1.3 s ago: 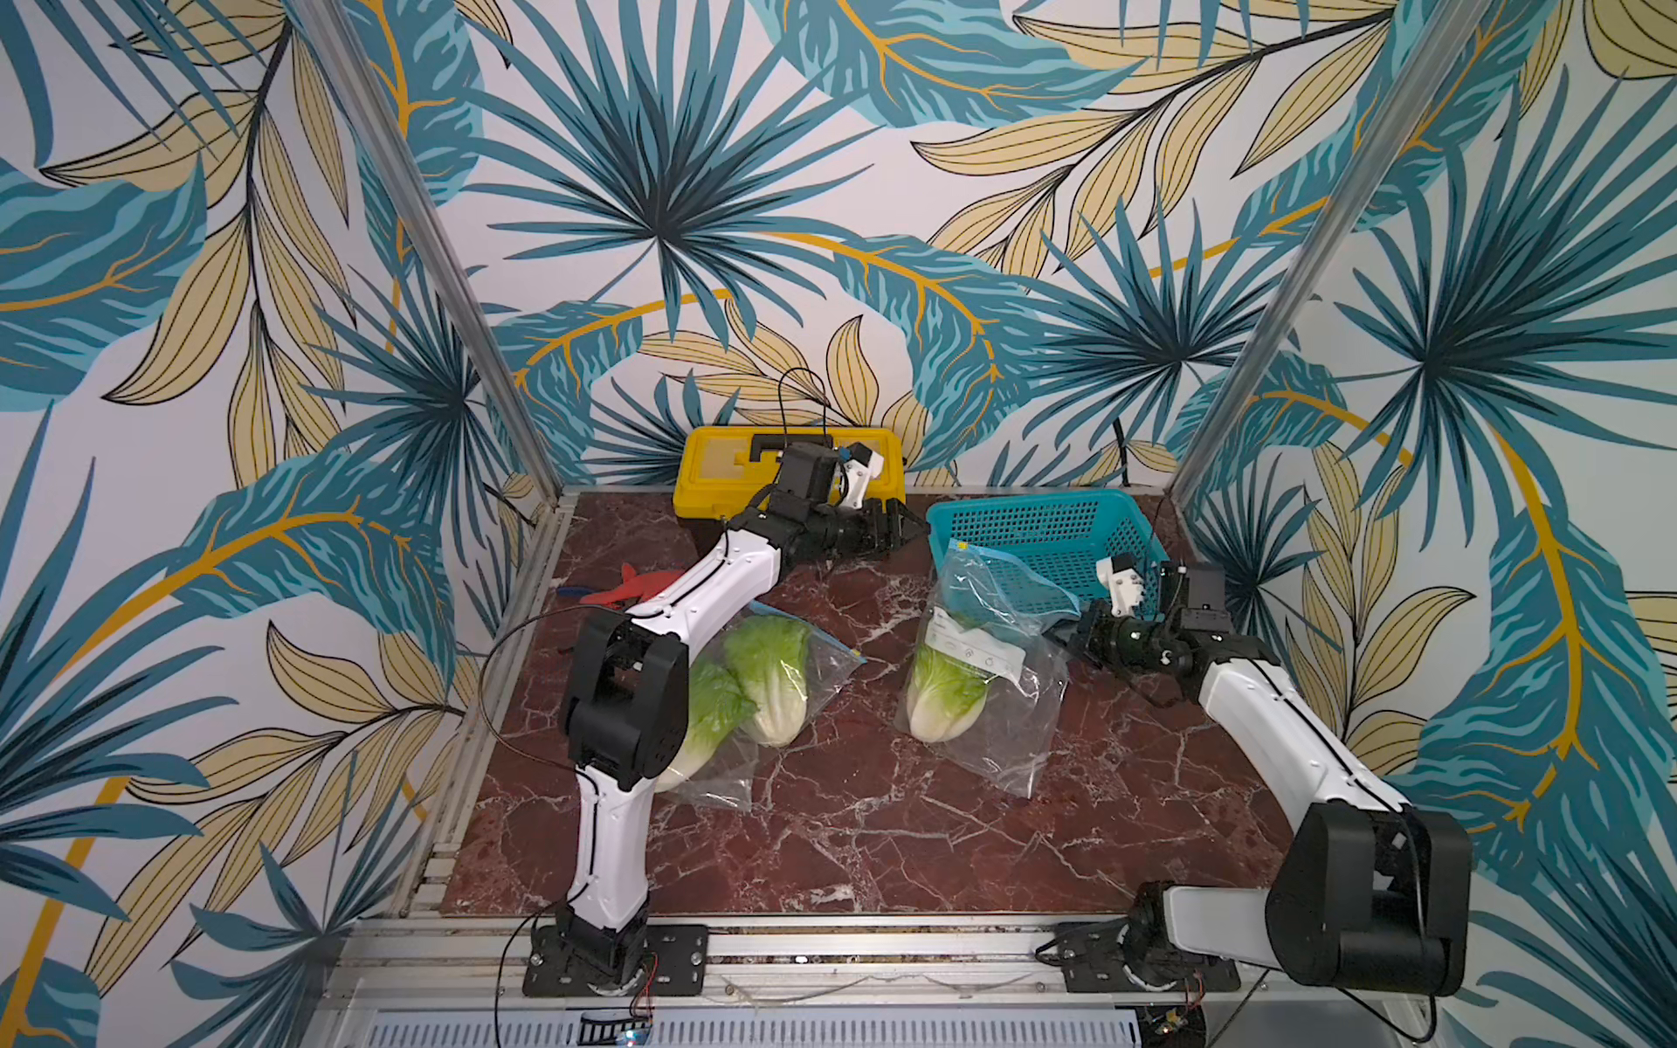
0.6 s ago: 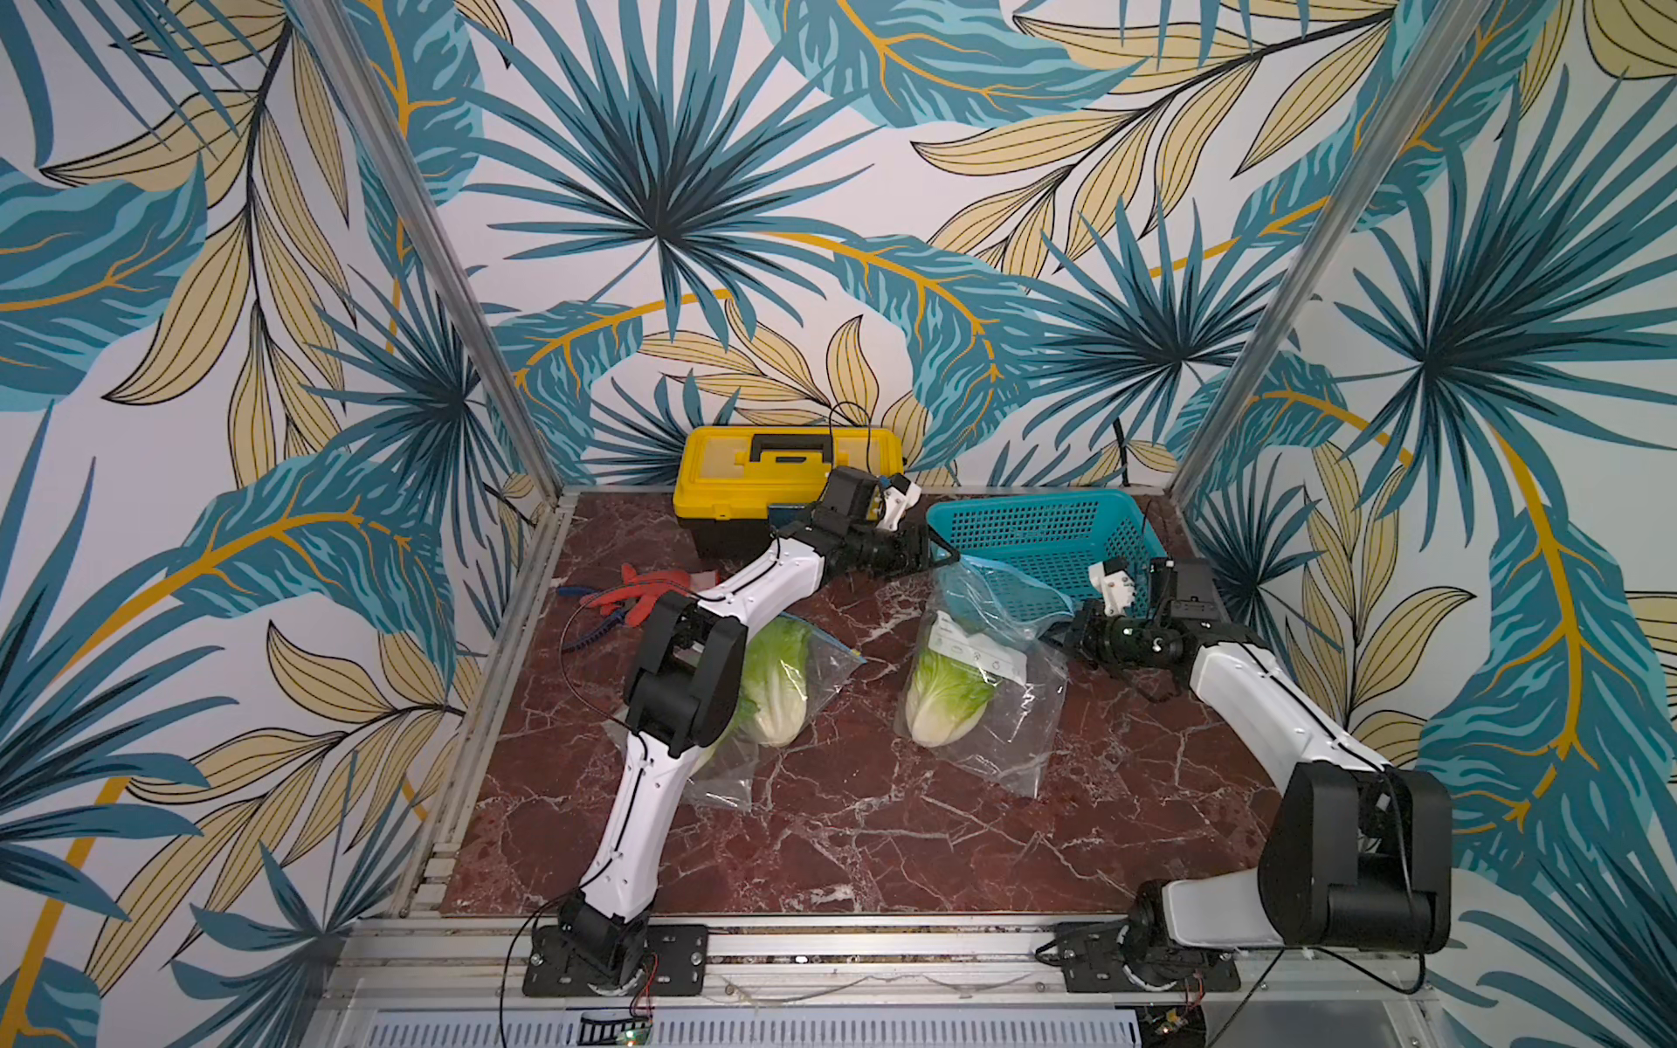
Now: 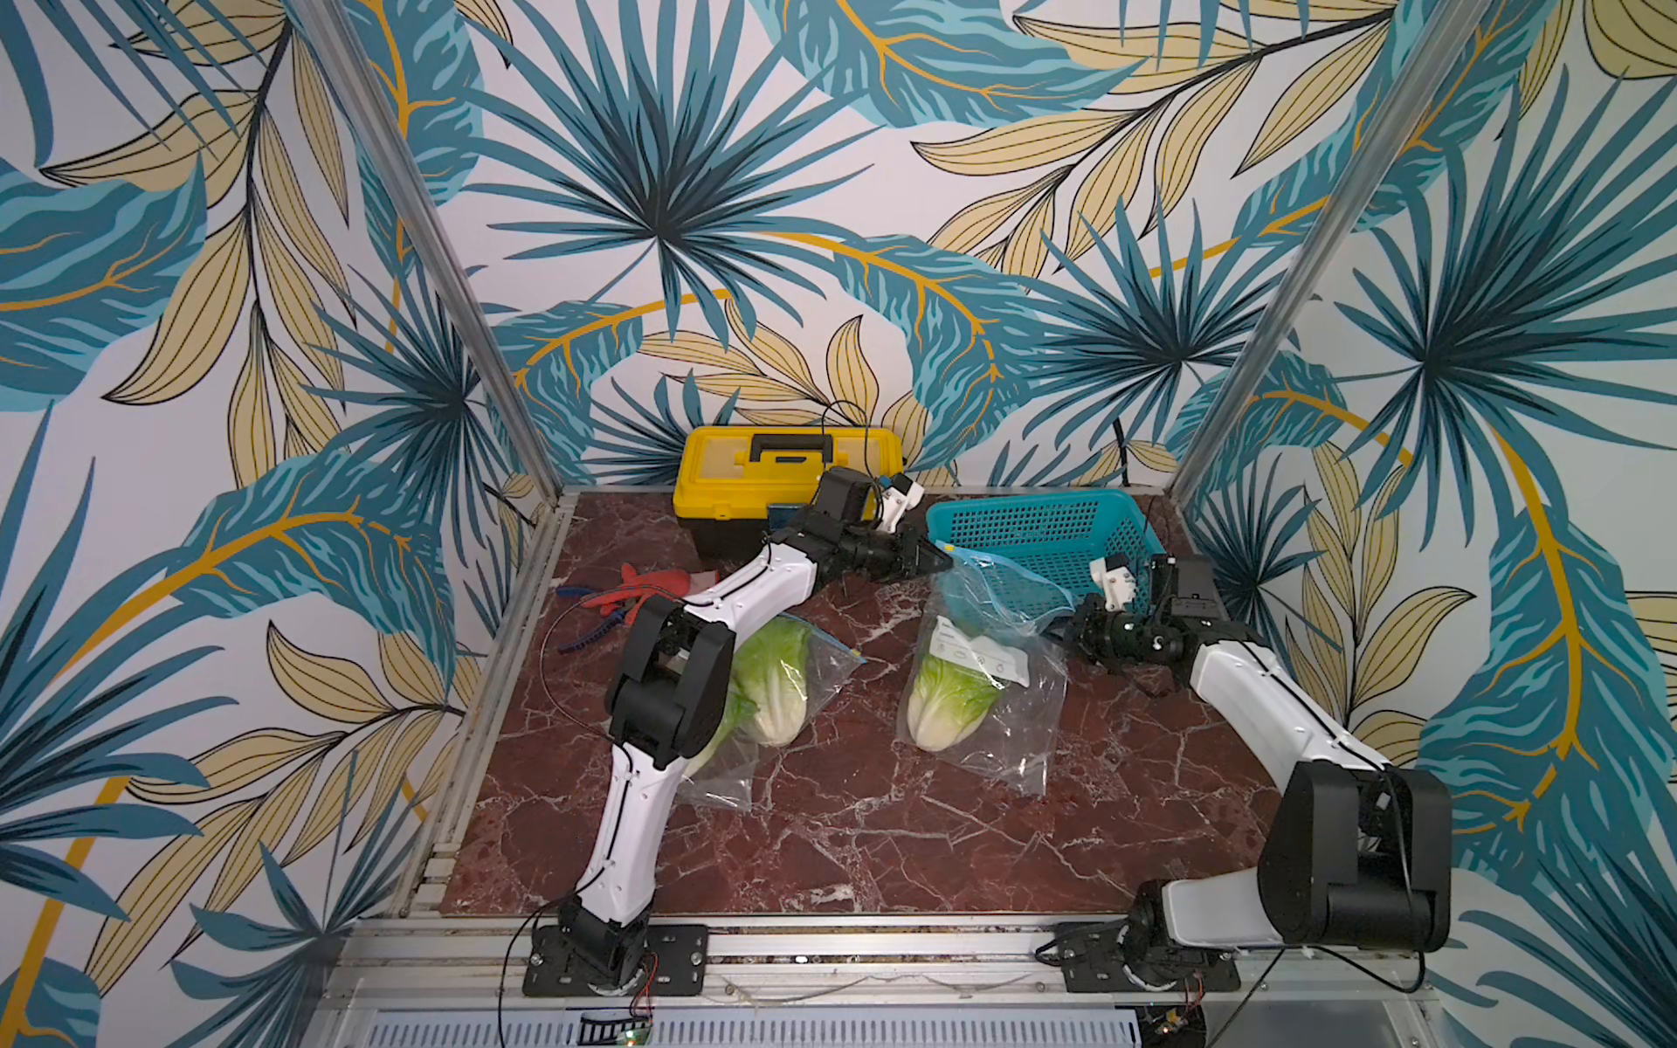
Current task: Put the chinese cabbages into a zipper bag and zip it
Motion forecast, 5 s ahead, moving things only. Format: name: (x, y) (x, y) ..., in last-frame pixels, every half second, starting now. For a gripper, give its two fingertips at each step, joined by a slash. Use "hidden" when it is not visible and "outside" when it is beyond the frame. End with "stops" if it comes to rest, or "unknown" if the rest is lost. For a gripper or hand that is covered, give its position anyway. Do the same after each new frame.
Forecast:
zipper bag with one cabbage: (990, 665) (1011, 647) (980, 621) (941, 648) (932, 665) stops
robot's left gripper: (951, 564)/(953, 563) (948, 552)/(949, 552) (924, 542)/(925, 542) (896, 558)/(897, 559) (910, 596)/(910, 597) stops
robot's right gripper: (1037, 627)/(1038, 629) (1061, 586)/(1080, 600) (1086, 564)/(1118, 565) (1018, 554)/(1042, 544) (925, 585)/(937, 570) (913, 584)/(916, 579) stops

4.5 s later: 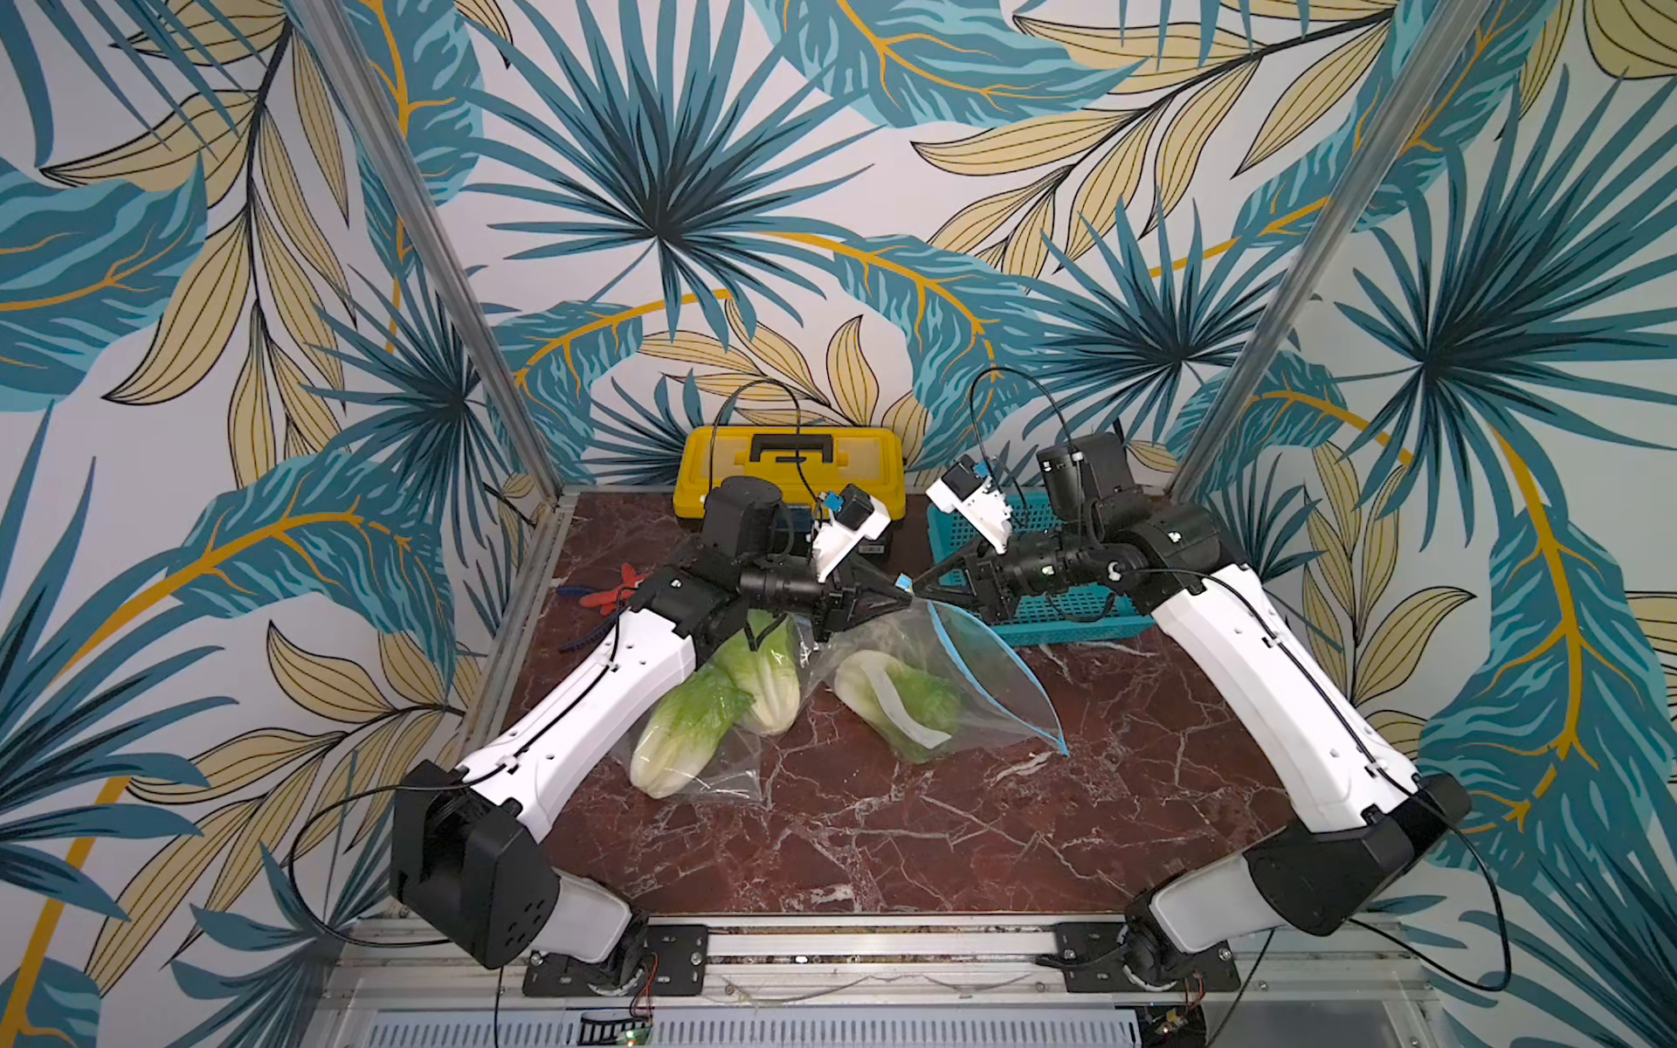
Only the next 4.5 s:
zipper bag with one cabbage: (933, 673) (927, 670) (912, 654) (896, 639) (892, 664) (907, 690) stops
robot's left gripper: (906, 592)/(909, 600) (909, 591)/(909, 591) (876, 565)/(876, 565) (832, 537)/(832, 537) (826, 561)/(826, 561) (813, 611)/(813, 610) (757, 604)/(804, 592) (661, 617)/(732, 614) (602, 638)/(669, 627) (599, 631)/(665, 620)
robot's right gripper: (916, 589)/(917, 587) (916, 587)/(918, 585) (935, 603)/(937, 601) (1019, 636)/(1022, 635) (1034, 620)/(1037, 619) (982, 584)/(985, 583) (995, 539)/(1024, 542) (1103, 628)/(1157, 638) (1068, 642)/(1125, 649) (1072, 622)/(1138, 634)

